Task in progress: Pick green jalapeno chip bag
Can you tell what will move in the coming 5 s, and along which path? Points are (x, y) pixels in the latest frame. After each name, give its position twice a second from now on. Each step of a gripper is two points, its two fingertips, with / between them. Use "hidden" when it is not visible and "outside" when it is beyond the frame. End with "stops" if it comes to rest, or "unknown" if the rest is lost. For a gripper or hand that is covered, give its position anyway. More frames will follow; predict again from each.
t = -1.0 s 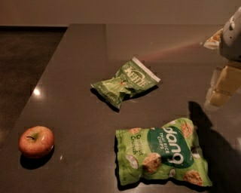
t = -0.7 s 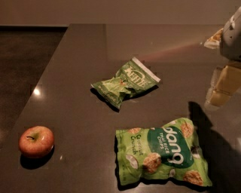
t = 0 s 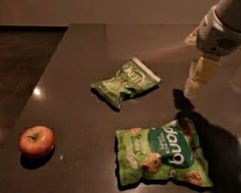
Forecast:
green Kettle jalapeno chip bag: (126, 83) (126, 83) (126, 83) (125, 83) (123, 82) (120, 79) (119, 77) (119, 74) (120, 66) (117, 53) (113, 38)
robot gripper: (188, 96)/(186, 41) (166, 93)/(164, 45) (148, 92)/(146, 50) (138, 94)/(138, 59) (133, 92)/(133, 68) (130, 87)/(131, 75) (129, 82)/(130, 77) (130, 76)/(130, 72) (130, 67)/(130, 64) (128, 53)/(126, 50) (125, 37)/(124, 34)

